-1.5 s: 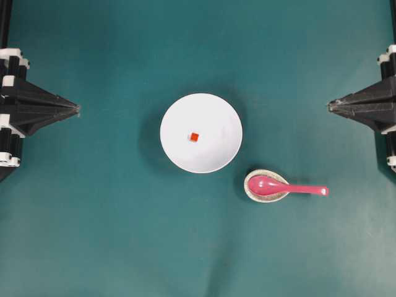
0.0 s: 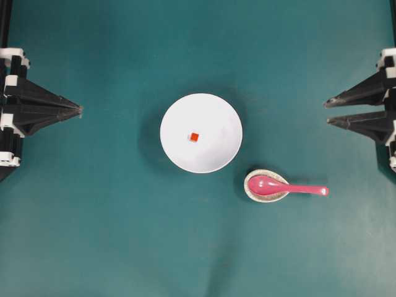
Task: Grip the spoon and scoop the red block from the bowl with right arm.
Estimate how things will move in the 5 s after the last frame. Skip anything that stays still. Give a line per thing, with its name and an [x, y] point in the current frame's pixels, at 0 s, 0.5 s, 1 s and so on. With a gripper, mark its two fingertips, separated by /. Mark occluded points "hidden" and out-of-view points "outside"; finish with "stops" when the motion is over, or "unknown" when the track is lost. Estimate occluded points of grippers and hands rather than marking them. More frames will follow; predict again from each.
pink spoon: [286, 187] [286, 187] [286, 187] [286, 187] [286, 187] [285, 186] [284, 183] [281, 179] [271, 166] [261, 154] [250, 137]
right gripper: [324, 104]/[327, 121] [319, 134]/[322, 149] [315, 164]/[317, 177] [309, 177]/[312, 190] [307, 178]/[310, 191] [306, 179]/[308, 194] [309, 178]/[309, 191] [309, 173]/[308, 186] [301, 159]/[299, 172] [294, 144]/[291, 158] [281, 127]/[279, 140]

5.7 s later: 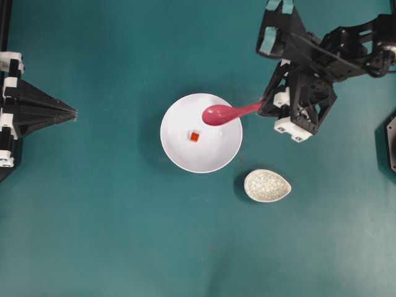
pink spoon: [233, 112] [227, 134] [223, 136] [213, 133] [204, 129] [198, 128] [195, 127] [194, 125] [193, 126] [196, 131] [197, 135]
small red block: [194, 137] [194, 137] [193, 136] [187, 135] [178, 134] [172, 133] [169, 132] [166, 131] [165, 133] [168, 138] [169, 142]
right gripper: [260, 102]/[258, 113] [251, 123]/[249, 132] [244, 125]/[243, 135] [234, 124]/[232, 133] [223, 121]/[220, 131] [216, 120]/[213, 129] [214, 117]/[211, 128] [213, 116]/[210, 126] [212, 116]/[209, 127] [214, 121]/[211, 132] [215, 125]/[211, 137]

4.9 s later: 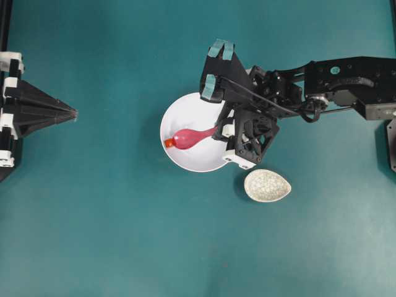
pink spoon: [197, 135] [195, 135] [194, 134] [192, 134] [197, 133] [198, 131] [220, 146] [261, 176] [281, 176] [283, 176] [285, 179]
small red block: [170, 142] [168, 141] [170, 140] [169, 139] [170, 139] [203, 132] [190, 141] [196, 139] stops
right gripper: [215, 126]/[212, 137] [213, 125]/[209, 136] [212, 125]/[209, 136] [211, 124]/[207, 136] [217, 124]/[213, 135] [221, 123]/[217, 133] [245, 135]/[240, 146] [288, 163]/[284, 173] [308, 165]/[304, 175] stops

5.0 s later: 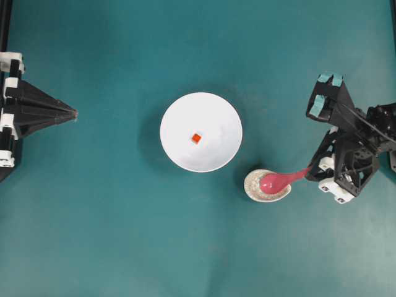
pink spoon: [285, 179] [286, 181] [275, 188] [286, 187] [286, 187] [286, 187] [286, 187] [286, 187] [285, 186] [285, 186] [283, 184]
right gripper: [309, 166]/[305, 177] [314, 172]/[310, 184] [311, 161]/[308, 182] [303, 171]/[305, 193] [305, 175]/[307, 196] [307, 180]/[310, 199] [307, 179]/[309, 197] [304, 179]/[305, 194] [301, 182]/[302, 196] stops

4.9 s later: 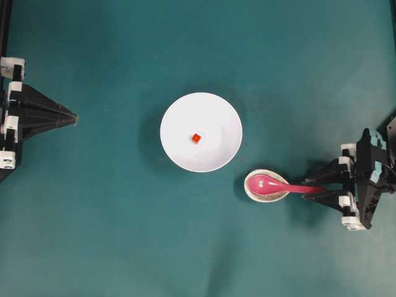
pink spoon: [285, 186] [272, 174] [259, 161] [242, 149] [214, 144] [215, 141] [217, 139] [202, 135] [195, 133] [207, 125] [211, 116]
small red block: [196, 139] [196, 139] [196, 139] [196, 139] [196, 138] [194, 136] [192, 134] [182, 133] [177, 131] [189, 122] [195, 111]
right gripper: [303, 181]/[303, 196] [296, 169]/[295, 183] [290, 156]/[287, 169] [275, 145]/[272, 156] [239, 137]/[236, 146] [233, 136]/[231, 144] [228, 134]/[225, 142] [217, 131]/[214, 139] [214, 129]/[211, 137] [232, 125]/[229, 133] [239, 118]/[236, 127]

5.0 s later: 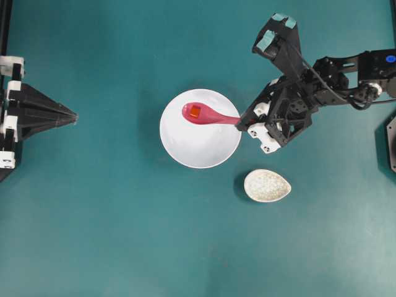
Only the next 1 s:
pink spoon: [211, 116] [204, 102] [206, 99]
small red block: [195, 111] [186, 96] [187, 93]
right gripper: [239, 118]/[236, 127] [237, 106]/[234, 116] [241, 104]/[238, 114]

